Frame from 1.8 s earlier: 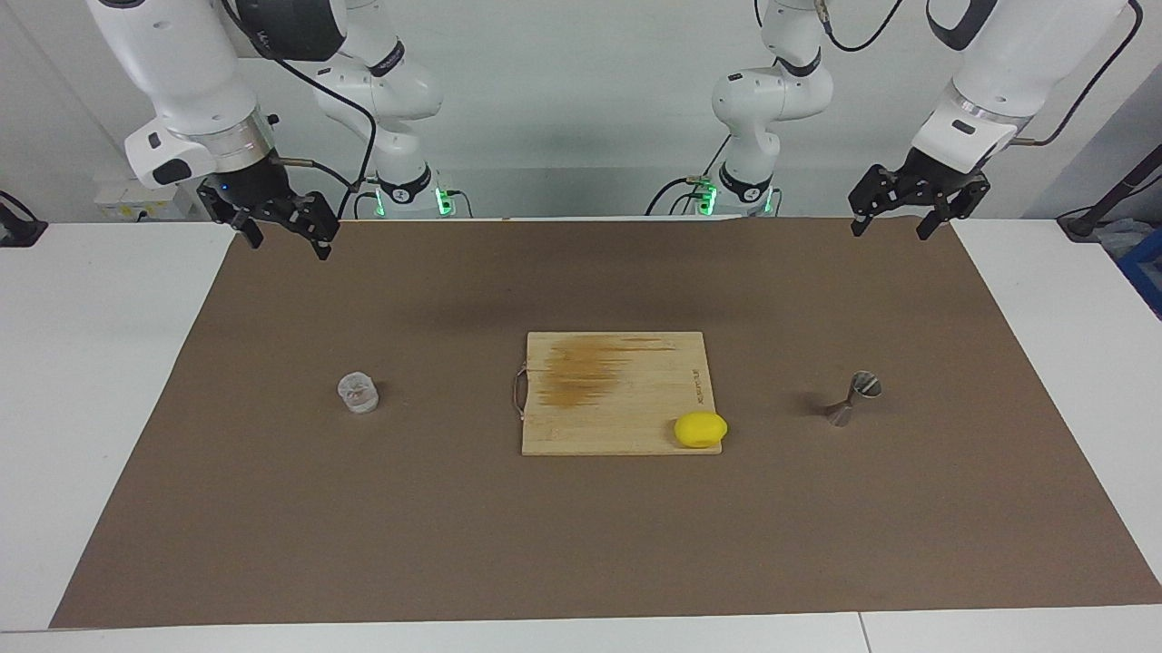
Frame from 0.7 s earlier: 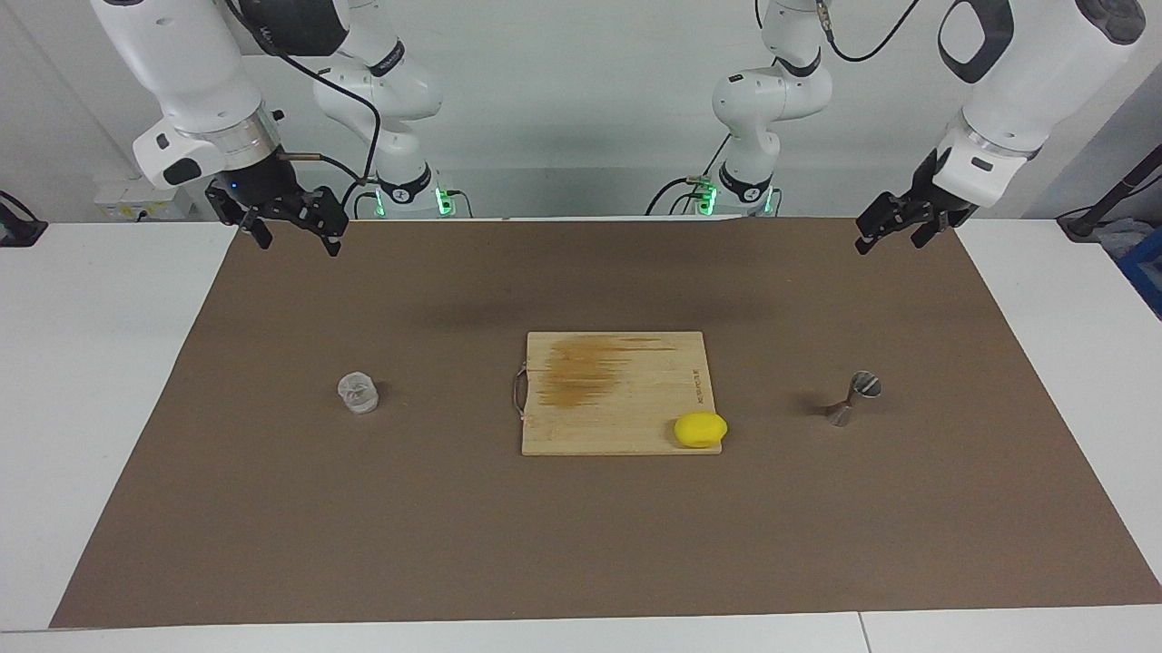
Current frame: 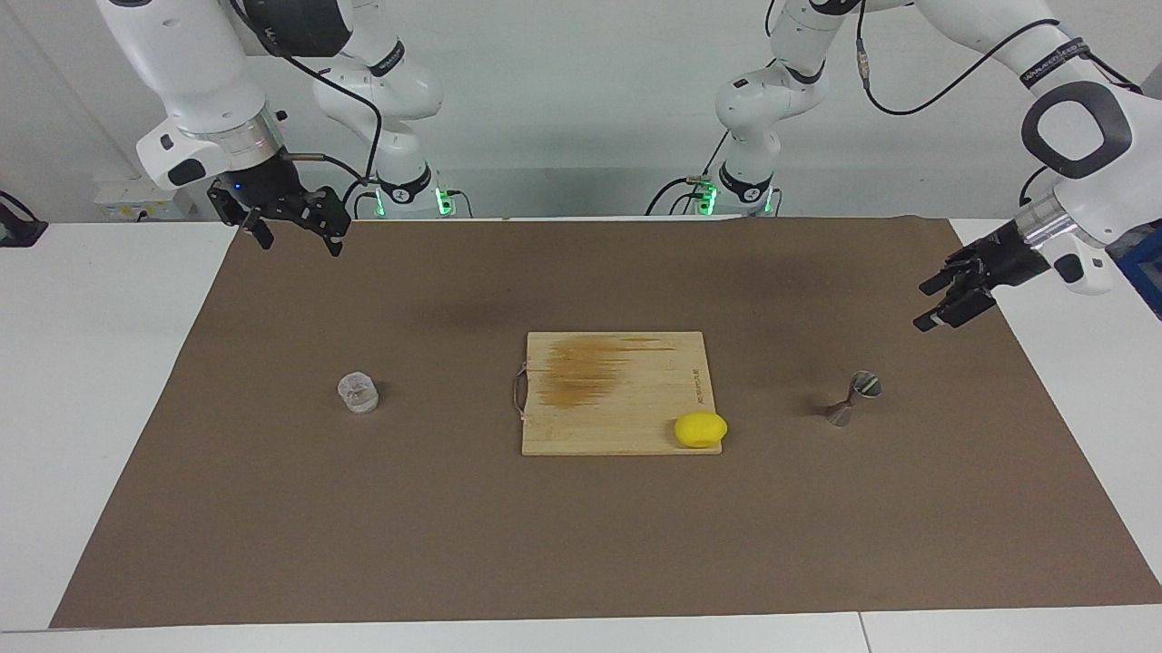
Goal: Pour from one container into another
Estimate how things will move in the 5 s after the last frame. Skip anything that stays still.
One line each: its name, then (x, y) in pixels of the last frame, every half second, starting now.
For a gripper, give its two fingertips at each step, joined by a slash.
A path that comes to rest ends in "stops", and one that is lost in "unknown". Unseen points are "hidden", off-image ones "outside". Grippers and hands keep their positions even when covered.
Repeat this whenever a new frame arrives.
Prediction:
robot's left gripper: (929, 331)/(922, 295) (933, 347)/(889, 312) (927, 358)/(875, 329) (907, 380)/(854, 354) (906, 388)/(853, 365) (901, 398)/(848, 376) (902, 400)/(853, 380) (898, 405)/(849, 386) stops

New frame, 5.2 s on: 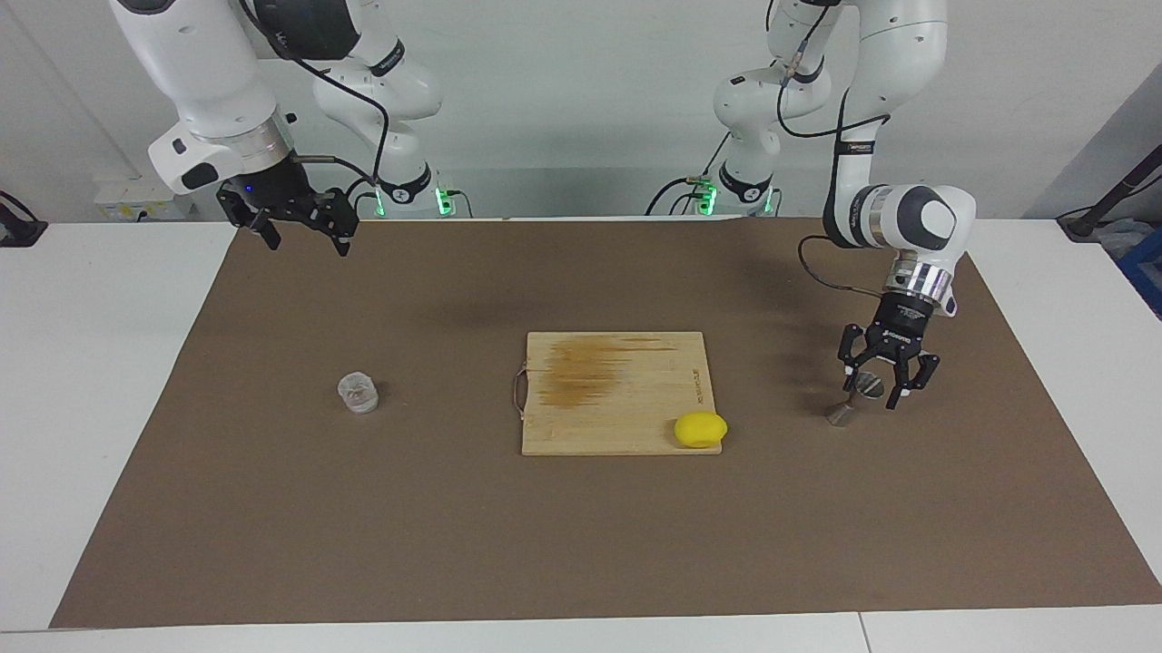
metal jigger: (853, 399) (853, 399) (854, 400) (855, 401) (855, 401) (853, 399) (837, 400) (757, 381) (678, 363) (642, 361) (590, 384)
robot's left gripper: (895, 407)/(854, 391) (893, 406)/(853, 391) (893, 406)/(855, 391) (892, 404)/(857, 391) (891, 403)/(856, 391) (887, 403)/(857, 392) (871, 400)/(839, 388) (805, 390)/(774, 373) (701, 366)/(677, 343) (625, 367)/(605, 344) (596, 394)/(577, 373)
robot's right gripper: (279, 244)/(343, 250) (266, 244)/(326, 255) (273, 234)/(314, 262) (311, 224)/(324, 265) (318, 259)/(315, 301) (315, 322)/(315, 354) (319, 347)/(311, 386) (326, 366)/(316, 411) (337, 370)/(330, 414) (338, 378)/(330, 422) (358, 381)/(355, 424)

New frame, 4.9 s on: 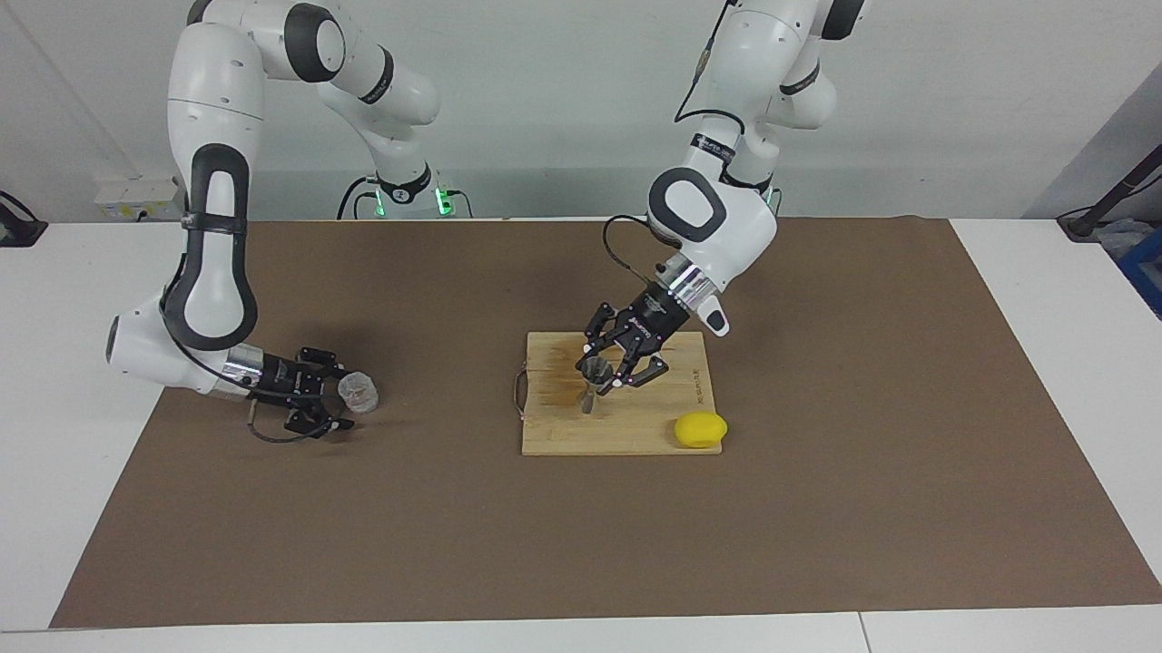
metal jigger: (592, 385) (575, 383) (570, 380) stops
small clear glass: (358, 392) (358, 392) (358, 392) (358, 392) (358, 392) (360, 390) (365, 390) (376, 392) (414, 388) (481, 382) (532, 374)
robot's left gripper: (601, 394)/(581, 372) (582, 393)/(563, 372) (574, 390)/(556, 369) (574, 391)/(556, 371) (569, 389)/(552, 368) (581, 393)/(549, 357) (580, 390)/(546, 352) (584, 379)/(553, 339) (653, 377)/(643, 337) (742, 383)/(753, 349) (810, 381)/(848, 363)
robot's right gripper: (355, 381)/(352, 424) (363, 379)/(360, 421) (363, 379)/(360, 421) (364, 379)/(362, 420) (367, 380)/(364, 419) (370, 385)/(368, 413) (370, 388)/(369, 411) (403, 389)/(400, 413) (437, 385)/(435, 412) (489, 381)/(487, 408) (524, 374)/(524, 400)

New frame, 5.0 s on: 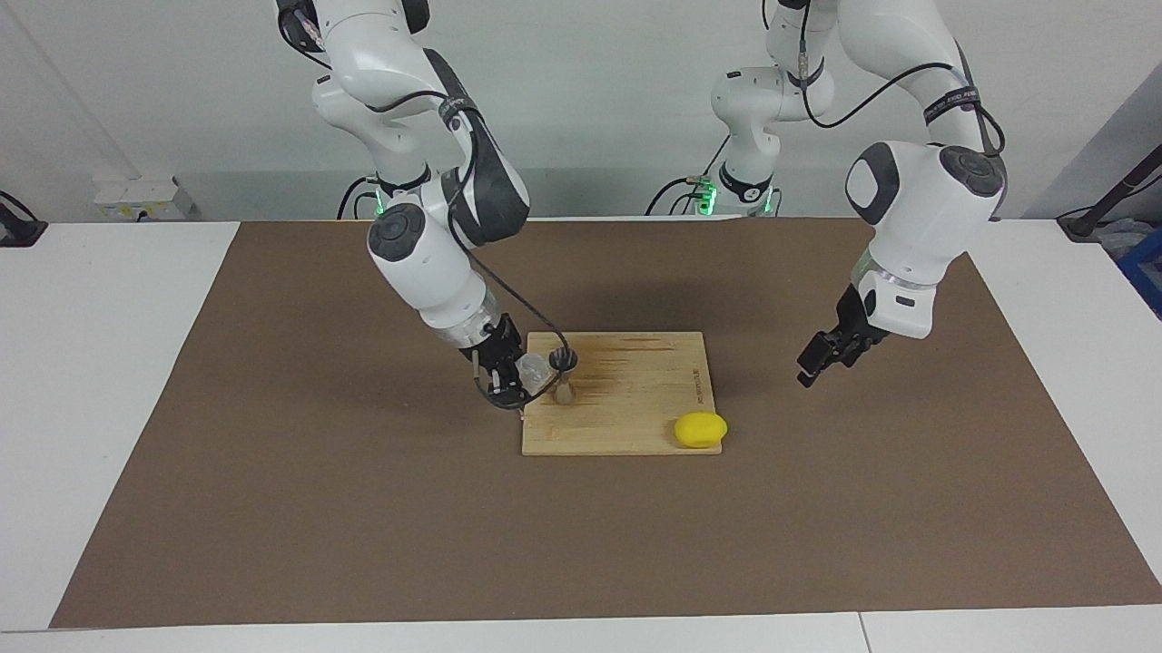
robot's left gripper: (810, 381)/(849, 363) (851, 358)/(906, 353) (848, 273)/(908, 273) (852, 254)/(913, 253) (857, 241)/(917, 239) stops

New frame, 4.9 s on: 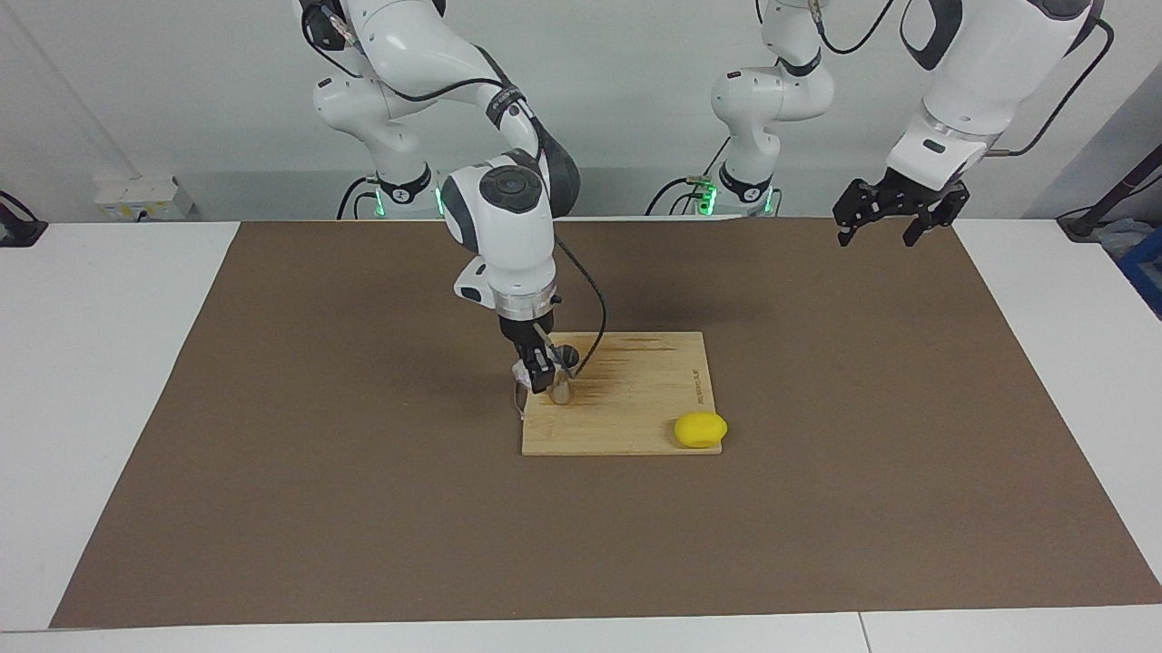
small clear glass: (532, 368) (527, 372) (522, 373) (461, 389) (408, 396) (383, 388) stops
robot's right gripper: (528, 368)/(539, 390) (522, 371)/(530, 394) (516, 375)/(520, 400) (456, 398)/(453, 424) (405, 394)/(401, 418) (395, 387)/(392, 409) (401, 383)/(395, 411) (387, 377)/(379, 418) (342, 362)/(345, 398) (332, 358)/(371, 374) (297, 297)/(352, 309)

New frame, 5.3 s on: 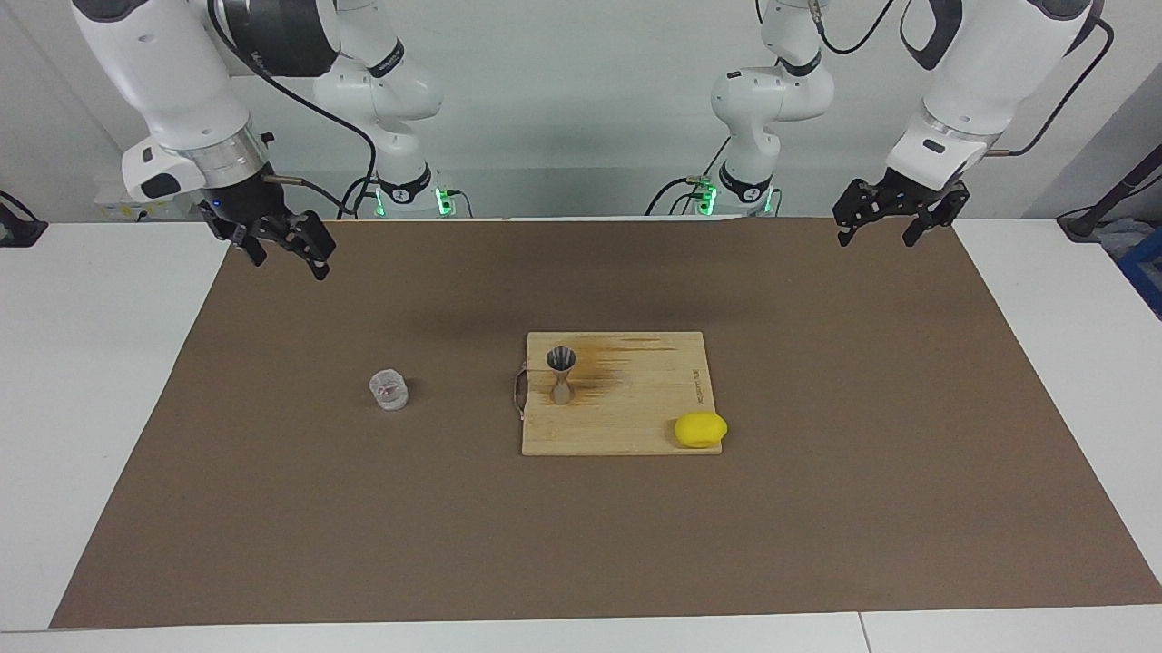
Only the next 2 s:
robot's right gripper: (265, 262)/(323, 275) (254, 232)/(312, 246) stops

